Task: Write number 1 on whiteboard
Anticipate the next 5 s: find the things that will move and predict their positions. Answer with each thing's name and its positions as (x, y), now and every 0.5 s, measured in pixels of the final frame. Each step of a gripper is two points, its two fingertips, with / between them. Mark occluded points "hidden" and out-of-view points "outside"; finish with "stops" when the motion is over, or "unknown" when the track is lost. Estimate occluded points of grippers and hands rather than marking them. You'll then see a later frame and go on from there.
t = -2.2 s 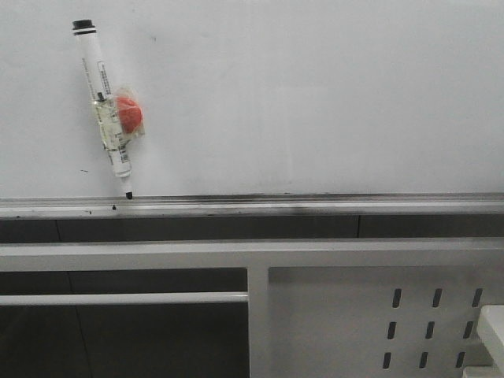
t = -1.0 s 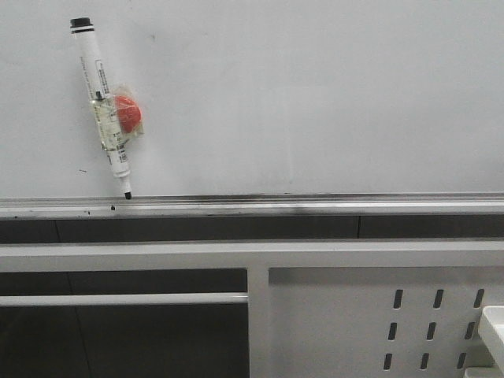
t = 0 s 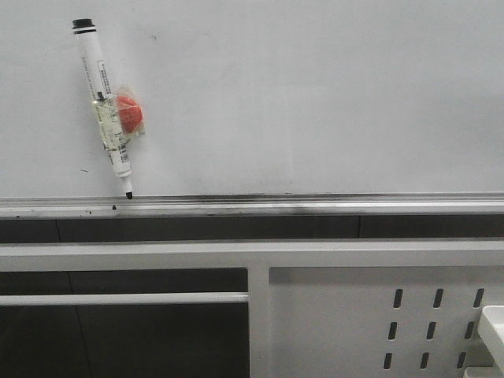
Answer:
white marker with taped red magnet: (109, 109) (109, 109) (109, 109) (107, 110) (106, 111) (182, 162) (195, 164) (208, 165) (221, 167) (236, 146) (286, 66)
left gripper: outside outside (113, 194)/(98, 186) (124, 185)/(110, 177) (144, 170)/(129, 163) (194, 244)/(177, 222) (193, 238)/(177, 212) (192, 233)/(178, 201) (191, 227)/(178, 191) (170, 172)/(151, 112) (110, 49)/(87, 28)
right gripper: outside outside outside outside outside outside outside outside (235, 156)/(223, 135) (255, 133)/(244, 111) (290, 90)/(280, 67)

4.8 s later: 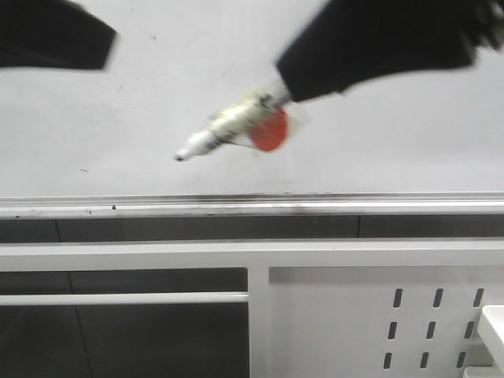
white marker with taped red magnet: (265, 107) (318, 5) (339, 2) (329, 16) (271, 57) (213, 98) (168, 111) (143, 82) (121, 63) (113, 84) (124, 85)
left gripper: (110, 49)/(87, 28) outside outside outside outside outside (148, 166)/(122, 121) (139, 145)/(113, 119) (132, 130)/(108, 119) (135, 138)/(117, 133) (153, 132)/(135, 128)
right gripper: (290, 90)/(280, 67) outside outside outside outside outside (184, 84)/(167, 62) (158, 59)/(137, 34) (138, 39)/(113, 13) outside outside

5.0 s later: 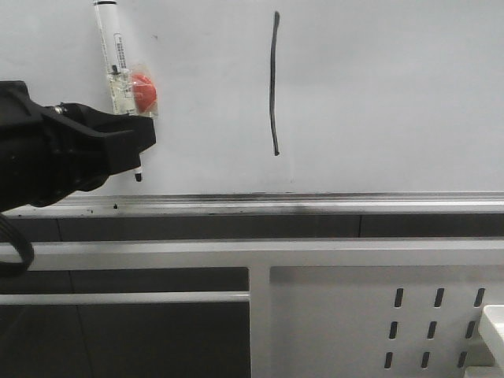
left gripper: (153, 132)/(135, 128) (169, 142)/(132, 141) (102, 143)/(72, 141) (35, 143)/(12, 142) outside outside outside outside outside outside outside

